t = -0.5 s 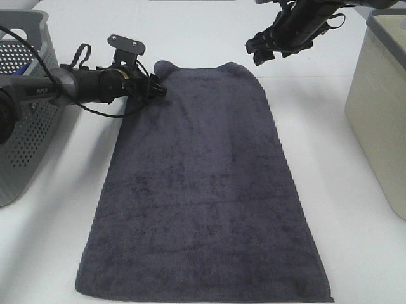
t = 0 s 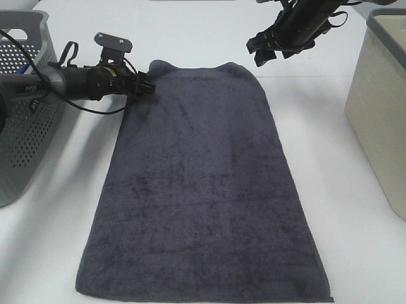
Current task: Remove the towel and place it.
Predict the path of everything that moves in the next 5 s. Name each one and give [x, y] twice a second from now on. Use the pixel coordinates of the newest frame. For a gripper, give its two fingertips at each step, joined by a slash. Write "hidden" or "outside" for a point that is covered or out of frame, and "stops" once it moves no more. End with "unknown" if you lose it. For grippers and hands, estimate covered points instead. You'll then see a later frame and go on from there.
right gripper: [249, 53]/[258, 66] [260, 31]/[269, 41] [271, 9]/[279, 16] outside outside outside outside outside outside outside outside

